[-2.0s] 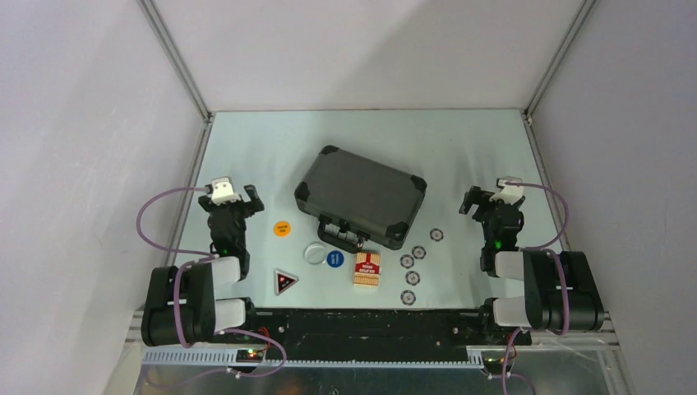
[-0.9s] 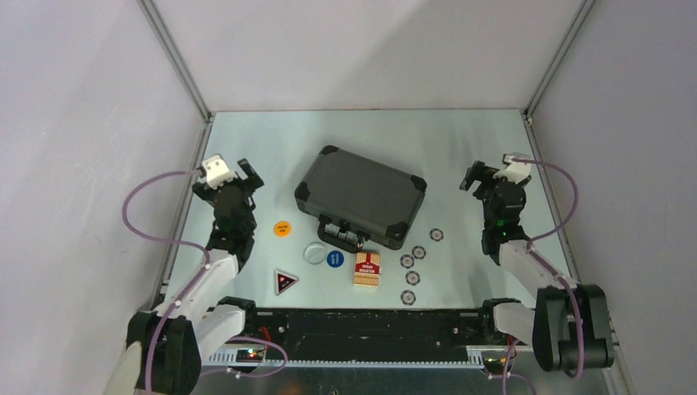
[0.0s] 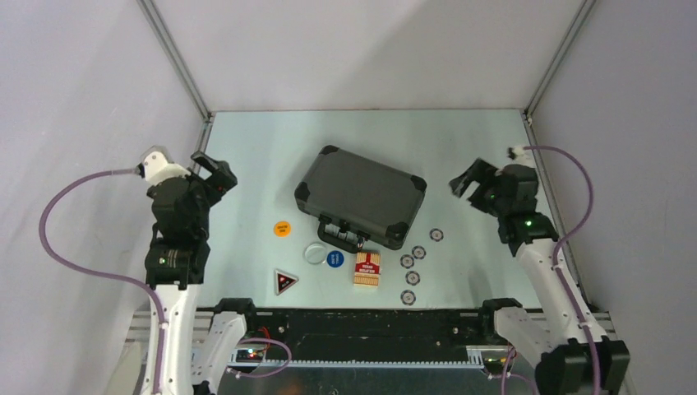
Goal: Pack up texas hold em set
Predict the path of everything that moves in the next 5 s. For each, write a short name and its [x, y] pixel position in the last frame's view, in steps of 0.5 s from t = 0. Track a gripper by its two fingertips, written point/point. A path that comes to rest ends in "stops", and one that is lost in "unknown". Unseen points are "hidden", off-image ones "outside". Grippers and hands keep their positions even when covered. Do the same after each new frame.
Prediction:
black poker case: [360, 197] [360, 197] [360, 197] [360, 197] [362, 195] [367, 187] stops
robot's left gripper: [198, 183]/[226, 162] [223, 198]/[250, 181] [226, 207]/[255, 192] [230, 205]/[259, 191] [231, 205]/[260, 191] [231, 205]/[260, 191] [234, 204]/[262, 191] [263, 210]/[287, 194] [277, 199]/[300, 185] [283, 202]/[308, 190] [285, 192]/[311, 181]
robot's right gripper: [452, 182]/[476, 195] [394, 241]/[422, 235] [386, 244]/[415, 238] [385, 237]/[413, 232] [387, 230]/[415, 223] [410, 196]/[440, 194] [415, 173]/[445, 174] [441, 198]/[467, 210] [435, 207]/[459, 220] [427, 206]/[452, 218] [426, 205]/[450, 216]

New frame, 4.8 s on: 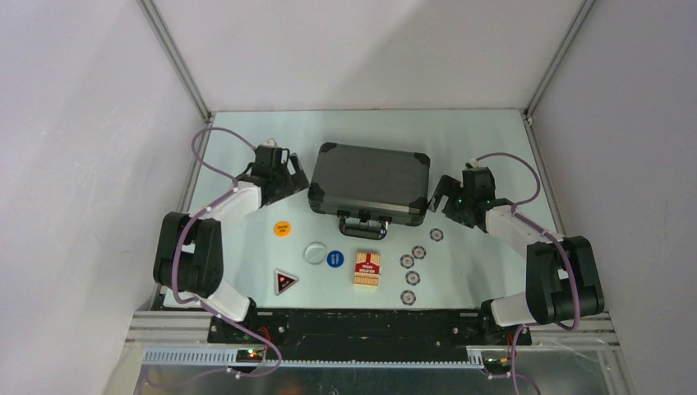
black poker case: [369, 187] [367, 187] [365, 186] [364, 184] [364, 184] [364, 184] [364, 184] [364, 180] [367, 165] [368, 157] [368, 157]
robot's left gripper: [284, 196]/[309, 185] [310, 184]/[335, 176] [305, 169]/[330, 162] [287, 190]/[310, 178] [299, 184]/[313, 168] [304, 195]/[316, 177] [310, 182]/[320, 163] [314, 148]/[322, 130] [324, 111]/[332, 92] [326, 118]/[337, 101] [292, 153]/[312, 138]
robot's right gripper: [426, 206]/[451, 217] [423, 201]/[448, 211] [423, 192]/[447, 203] [420, 189]/[443, 201] [420, 189]/[443, 201] [421, 188]/[443, 200] [421, 186]/[443, 198] [448, 159]/[470, 173] [468, 166]/[491, 184] [469, 172]/[492, 189] [442, 189]/[467, 202]

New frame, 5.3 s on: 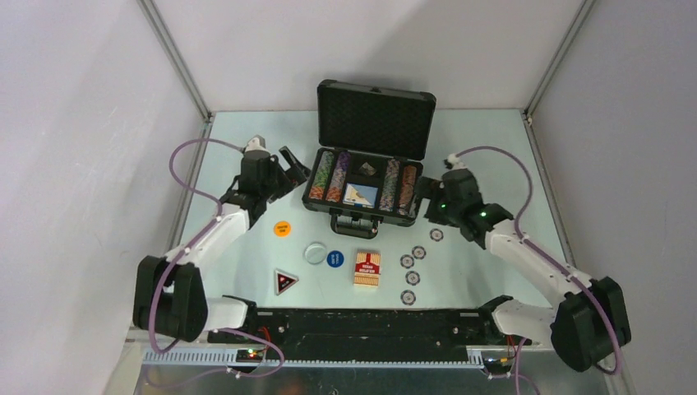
robot's left gripper: [286, 185]/[309, 170] [263, 187]/[291, 177] [264, 197]/[293, 190] [265, 198]/[294, 192] [264, 198]/[293, 192] stops
robot's right gripper: [407, 207]/[434, 214] [371, 227]/[401, 231] [369, 223]/[398, 228] [374, 225]/[403, 230] [393, 223]/[422, 229] [379, 226]/[411, 227] [360, 265]/[390, 266] [357, 271]/[383, 271] [354, 271]/[378, 271] [355, 271]/[379, 270] [358, 267]/[380, 265]

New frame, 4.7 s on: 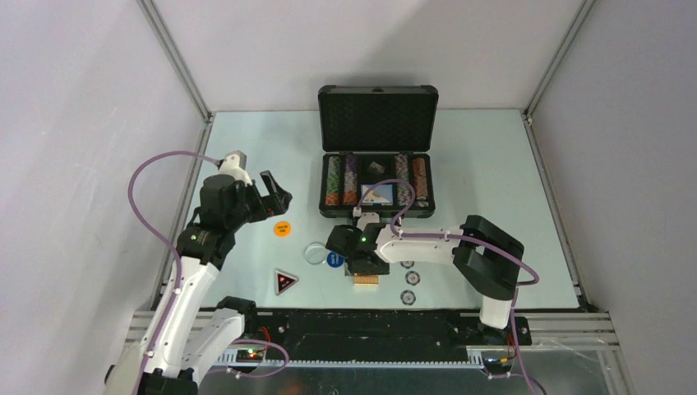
red and yellow card box: [366, 267] [371, 245] [374, 214] [377, 183] [380, 155] [376, 161] stops
robot's right gripper: [357, 271]/[378, 270] [361, 249]/[382, 245] [382, 192]/[401, 185] [379, 168]/[386, 148] [386, 160]/[383, 140] [381, 166]/[376, 147] [380, 169]/[376, 150] [380, 169]/[377, 151] [381, 170]/[378, 151] [381, 171]/[378, 153] [386, 174]/[383, 148]

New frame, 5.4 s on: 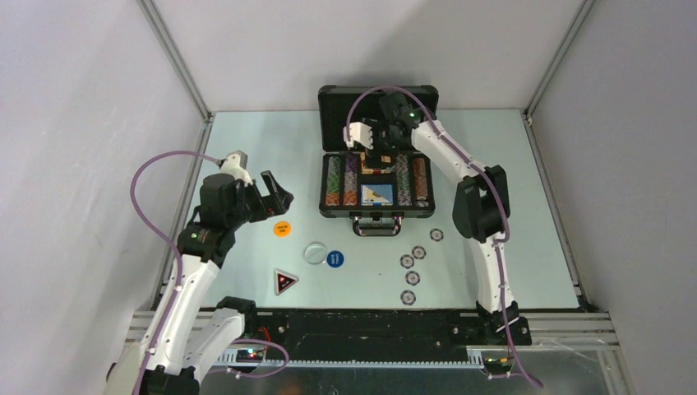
robot's right gripper: [378, 168]/[376, 141] [360, 151]/[377, 129] [355, 131]/[381, 121] [350, 138]/[375, 132] [364, 141]/[388, 140] [374, 148]/[395, 149] [377, 151]/[395, 151] [376, 152]/[398, 151] [377, 150]/[401, 148] [385, 155]/[402, 153] [384, 161]/[404, 158]

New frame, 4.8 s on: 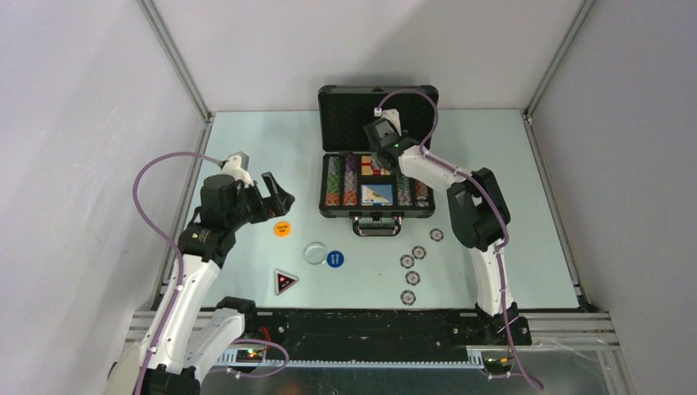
robot's left gripper: [265, 204]/[292, 197] [265, 203]/[292, 197] [265, 203]/[292, 196] [255, 201]/[283, 193] [236, 206]/[265, 194] stops
robot's right gripper: [384, 161]/[403, 159] [384, 161]/[405, 158] [380, 171]/[405, 167] [349, 228]/[379, 218] [313, 260]/[341, 248] [297, 260]/[323, 246] [307, 258]/[331, 244] [305, 257]/[326, 244] stops

